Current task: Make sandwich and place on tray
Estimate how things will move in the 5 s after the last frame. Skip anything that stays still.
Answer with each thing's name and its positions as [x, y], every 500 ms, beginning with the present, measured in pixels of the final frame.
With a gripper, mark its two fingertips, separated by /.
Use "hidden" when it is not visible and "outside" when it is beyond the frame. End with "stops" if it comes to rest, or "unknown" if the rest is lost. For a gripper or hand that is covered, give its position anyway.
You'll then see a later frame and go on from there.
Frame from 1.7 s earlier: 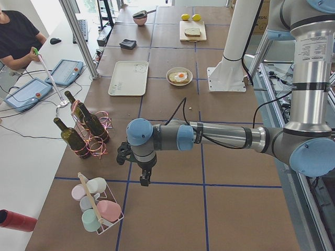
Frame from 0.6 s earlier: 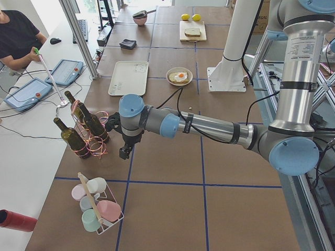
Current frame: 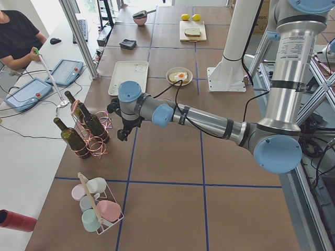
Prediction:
robot's left gripper: [126, 139]/[138, 127] [132, 119]/[142, 108] [143, 103]/[148, 90] [147, 99]/[152, 87] stops
robot's right gripper: [165, 4]/[165, 2] [169, 12]/[169, 8] [178, 19]/[178, 17] [187, 28]/[187, 24] [192, 31]/[192, 27] [194, 31]/[194, 27] [193, 33]/[193, 30] stops

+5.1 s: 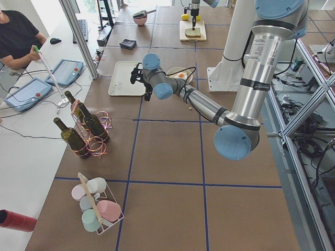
bread slice: [193, 32] [189, 31] [183, 30] [173, 37] [172, 56] [175, 63] [177, 70] hidden hidden hidden [178, 74]
reacher stick with green handle: [51, 76] [56, 72] [59, 69] stops
robot's left gripper: [148, 100]/[152, 87] [148, 100]/[152, 87] [149, 100]/[152, 87] [149, 99]/[152, 87] [149, 100]/[152, 87] [148, 101]/[152, 88] [148, 101]/[152, 88] [148, 99]/[152, 86] [156, 89]/[157, 77] [172, 87]/[172, 78] [178, 89]/[178, 83]
robot's right gripper: [194, 31]/[194, 30] [192, 30]/[192, 29] [185, 28]/[185, 28] [173, 34]/[173, 34] [174, 54]/[174, 54] [177, 67]/[177, 67] [179, 70]/[179, 70] [178, 70]/[178, 68] [168, 57]/[170, 53] [162, 47]/[163, 42] [161, 46]/[162, 41]

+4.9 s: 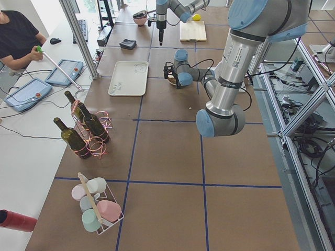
bread slice: [178, 74] [178, 74] [178, 74] [175, 73] [168, 69] [162, 65] [150, 66] [137, 70] [125, 74] stops
plate with egg on toast: [179, 76] [179, 76] [179, 76] [176, 74] [169, 70] [162, 66] [151, 67] [138, 71] [126, 75] stops
robot's left gripper: [178, 89]/[177, 83] [180, 89]/[180, 85] [181, 88]/[181, 85] [181, 86]/[181, 85] [179, 80]/[179, 79] [171, 74]/[170, 73] [152, 74]/[152, 73] [138, 80]/[137, 80] [137, 81]/[137, 80] [143, 89]/[139, 79] [138, 86]/[138, 75]
robot's right gripper: [161, 46]/[162, 41] [161, 46]/[162, 41] [161, 46]/[162, 41] [161, 46]/[162, 41] [160, 45]/[161, 39] [162, 39]/[162, 34] [160, 29]/[159, 24] [157, 19]/[156, 15] [156, 18]/[155, 13] [157, 17]/[156, 12] [160, 18]/[159, 13]

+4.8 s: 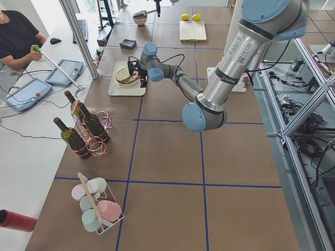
reacher stick with green handle: [59, 69] [59, 69] [59, 69] [59, 69] [59, 69] [57, 72] [53, 77] stops
robot's left gripper: [142, 88]/[140, 77] [133, 92]/[136, 82] [121, 119]/[130, 108] [123, 155]/[134, 142] [132, 166]/[142, 150] [140, 178]/[148, 160] [146, 181]/[152, 163] stops
robot's right gripper: [160, 18]/[159, 13] [160, 17]/[160, 12] [160, 12]/[159, 7] [161, 8]/[160, 4] [161, 6]/[161, 3] [162, 7]/[162, 3] [163, 7]/[164, 4] [165, 6]/[165, 3] [166, 3]/[166, 0] stops

